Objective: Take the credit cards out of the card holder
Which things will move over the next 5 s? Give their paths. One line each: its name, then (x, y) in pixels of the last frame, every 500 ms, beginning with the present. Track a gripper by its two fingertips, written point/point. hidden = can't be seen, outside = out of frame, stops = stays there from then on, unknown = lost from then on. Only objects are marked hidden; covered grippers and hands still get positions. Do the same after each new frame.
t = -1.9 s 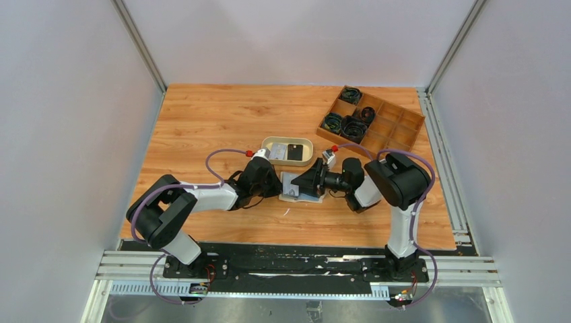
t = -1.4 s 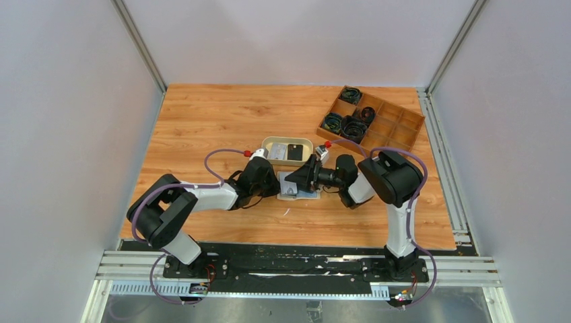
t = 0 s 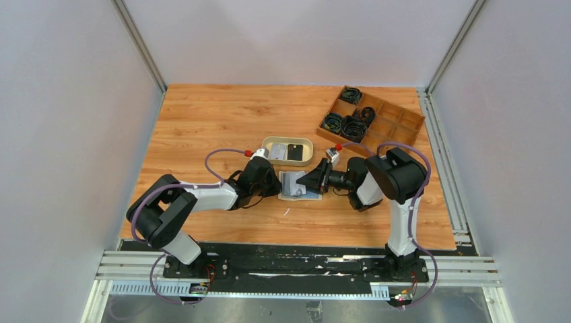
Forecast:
card holder with blue sleeves: (301, 186) (301, 186) (297, 187) (293, 191) stops
silver credit card: (298, 185) (303, 186) (308, 158) (289, 137) (283, 144) (280, 150) stops
robot's left gripper: (284, 187)/(284, 187) (284, 187)/(284, 187) (281, 187)/(281, 187) (276, 191)/(276, 191) stops
robot's right gripper: (297, 181)/(298, 185) (303, 188)/(303, 188) (314, 176)/(314, 176) (289, 141)/(289, 141) (274, 153)/(274, 153) (272, 153)/(274, 154) (272, 147)/(280, 148) (278, 152)/(291, 149) (284, 190)/(300, 183) (284, 195)/(299, 189) (280, 193)/(295, 188)

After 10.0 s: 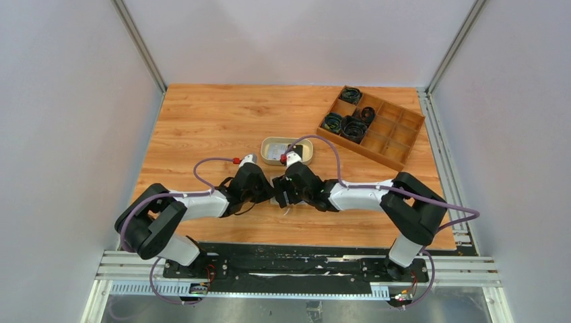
robot's right gripper: (278, 197)/(294, 189) (283, 193)/(299, 186) (284, 193)/(301, 184) (288, 189)/(306, 180) (292, 192)/(310, 184) (292, 191)/(309, 182) (284, 191)/(301, 182) (276, 186)/(292, 177) (277, 188)/(294, 180) (279, 187)/(297, 179) (289, 187)/(307, 178)

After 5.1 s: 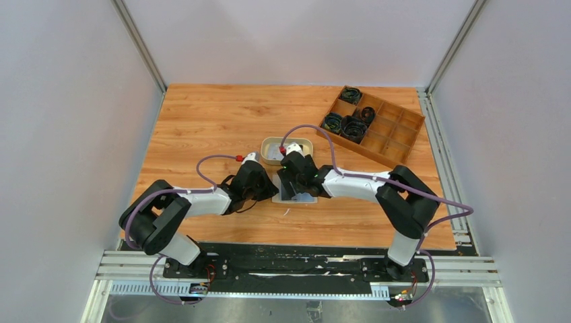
robot's right gripper: (292, 187)/(309, 178) (306, 185)/(323, 174) (316, 174)/(336, 163) (289, 180)/(306, 170) (286, 188)/(298, 185) (289, 187)/(301, 186) (287, 184)/(297, 186) (288, 181)/(295, 186) (290, 185)/(301, 189) stops

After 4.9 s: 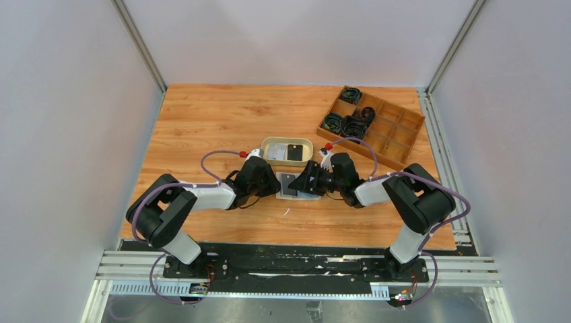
robot's right gripper: (290, 186)/(301, 189) (290, 186)/(301, 189) (290, 186)/(301, 189) (288, 181)/(299, 184) (285, 181)/(295, 184) (285, 182)/(293, 184) (283, 180)/(289, 183) (282, 186)/(289, 188) (281, 191)/(290, 193) (286, 186)/(295, 190) (285, 181)/(294, 185)

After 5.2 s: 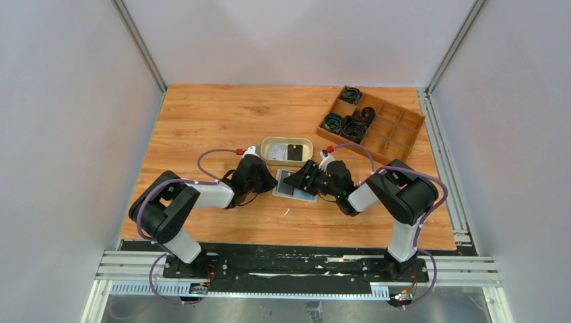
robot's right gripper: (284, 180)/(293, 184) (282, 177)/(288, 182) (280, 179)/(287, 183) (289, 178)/(303, 177) (291, 183)/(306, 181) (290, 179)/(304, 180) (291, 177)/(299, 182) (289, 177)/(297, 184) (292, 181)/(296, 186) (296, 187)/(296, 188) (301, 189)/(301, 189)

